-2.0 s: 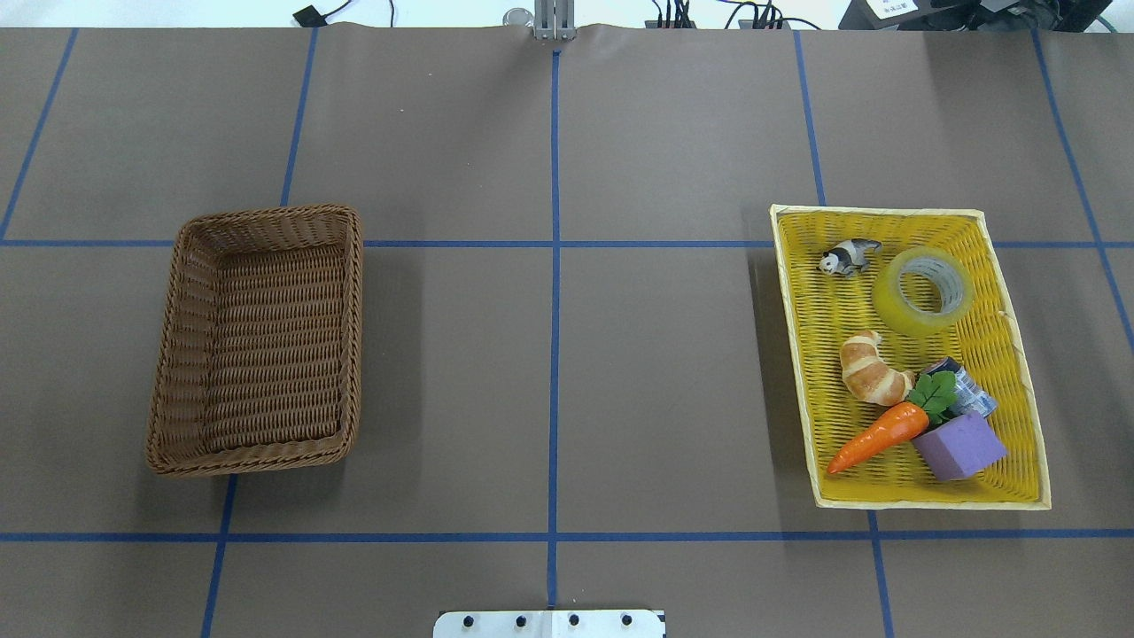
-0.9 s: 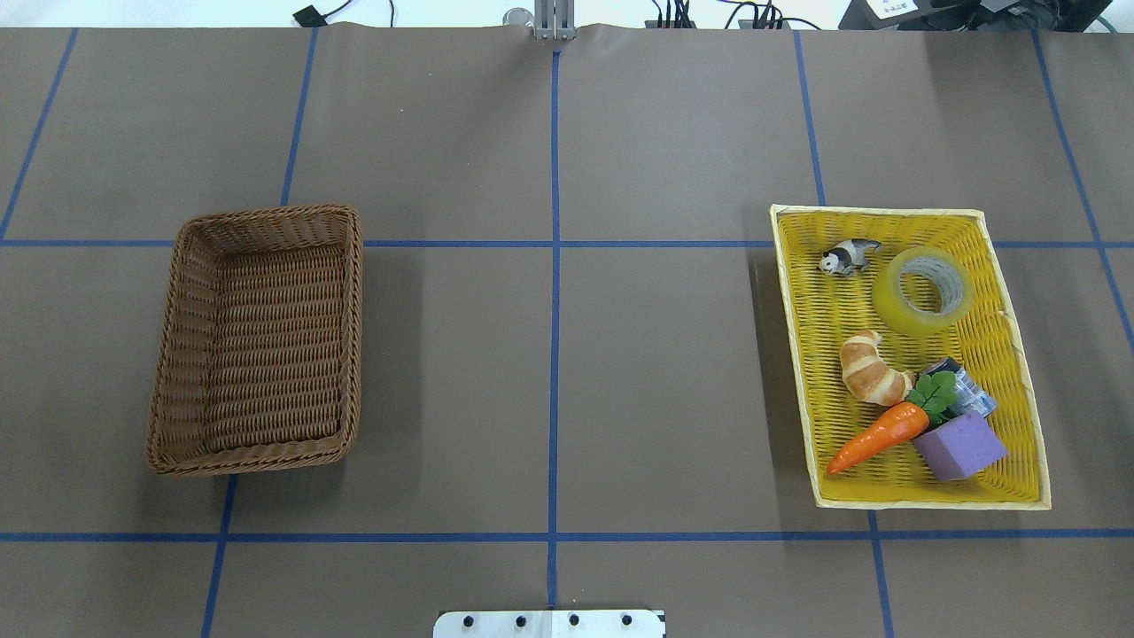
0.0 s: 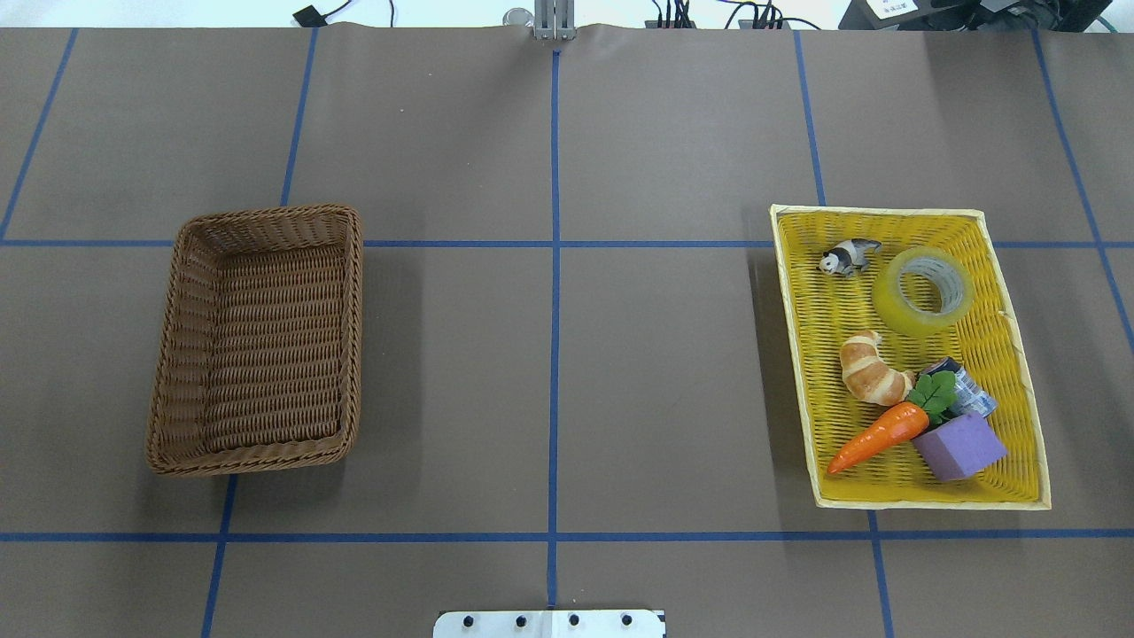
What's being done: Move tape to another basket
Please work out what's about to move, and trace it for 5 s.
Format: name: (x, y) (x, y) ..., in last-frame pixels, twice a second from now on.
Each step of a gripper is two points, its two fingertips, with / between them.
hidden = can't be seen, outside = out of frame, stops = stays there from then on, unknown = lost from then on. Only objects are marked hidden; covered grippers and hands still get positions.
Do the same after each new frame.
robot's right gripper: outside outside outside outside (1061, 172)/(1115, 140) (957, 222)/(1004, 190) (939, 254)/(984, 223) (927, 274)/(960, 249) (933, 280)/(965, 254) (934, 284)/(963, 261) (942, 270)/(951, 262)

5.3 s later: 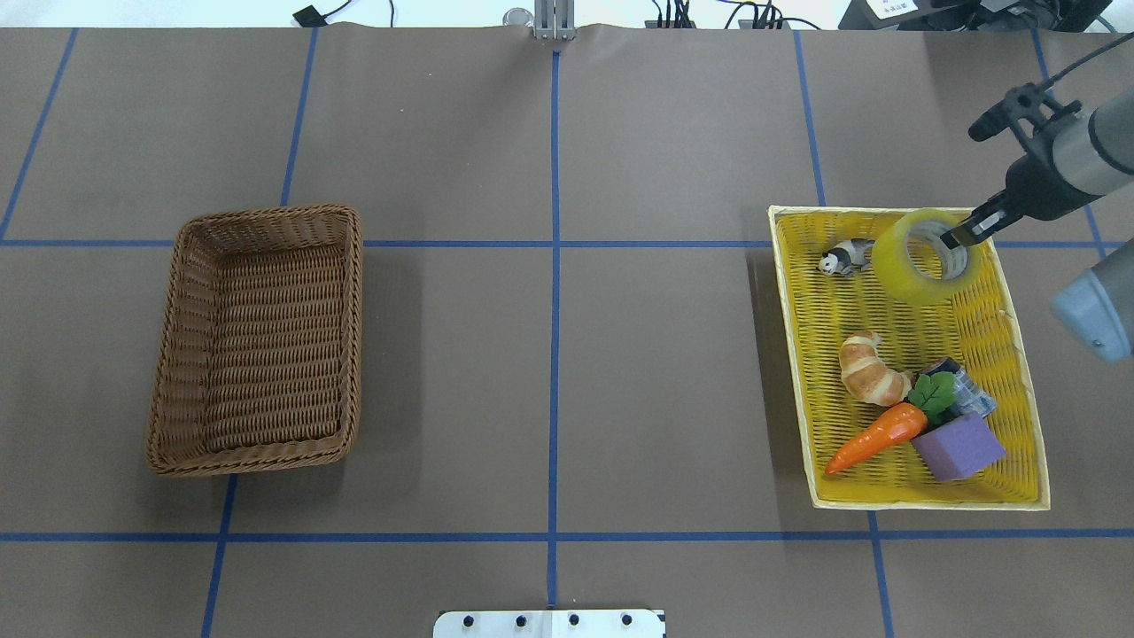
yellow tape roll: (923, 257) (889, 190) (819, 172) (742, 168) (666, 200) (604, 224) (573, 243) (563, 263) (547, 284) (538, 296) (526, 291)
robot's left gripper: outside outside outside (66, 129)/(95, 85) (245, 121)/(240, 45) (421, 184)/(396, 104) (480, 226)/(457, 145) (500, 255)/(478, 175) (514, 266)/(493, 186) (522, 270)/(505, 199) (526, 261)/(518, 223)
robot's right gripper: (945, 243)/(955, 236) (920, 182)/(932, 177) (848, 159)/(859, 161) (771, 181)/(780, 187) (698, 215)/(707, 222) (626, 238)/(636, 246) (608, 254)/(619, 262) (599, 273)/(610, 280) (583, 294)/(594, 300) (572, 307)/(583, 314) (564, 290)/(596, 311)

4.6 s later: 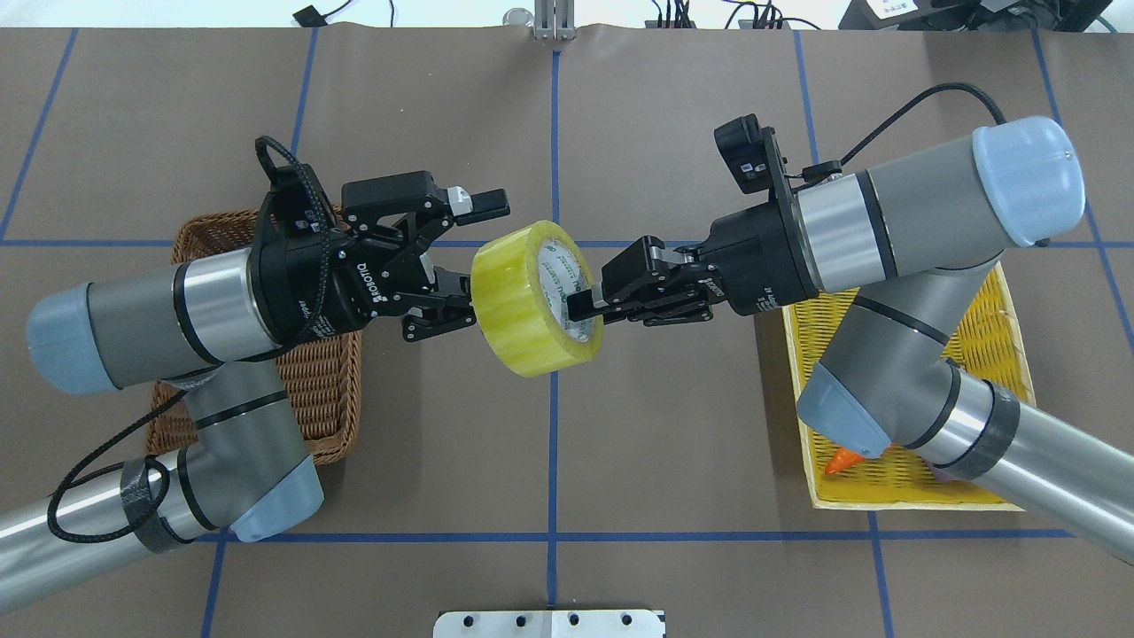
yellow tape roll: (537, 298) (526, 292) (521, 298) (446, 243) (371, 189) (292, 194) (213, 223) (247, 304) (278, 347) stops
robot's left gripper: (522, 271)/(506, 202) (526, 257)/(520, 229) (519, 257)/(515, 238) (483, 230)/(479, 211) (398, 158)/(404, 142) (287, 157)/(297, 147) (240, 211)/(254, 206) (271, 291)/(287, 290) (255, 311)/(295, 307) (156, 296)/(227, 299) outside/(28, 287)
robot's right gripper: (572, 307)/(583, 314) (563, 287)/(598, 310) (576, 278)/(621, 311) (694, 242)/(729, 274) (891, 107)/(922, 129) (1020, 85)/(1072, 75) (1088, 148)/outside outside outside outside outside

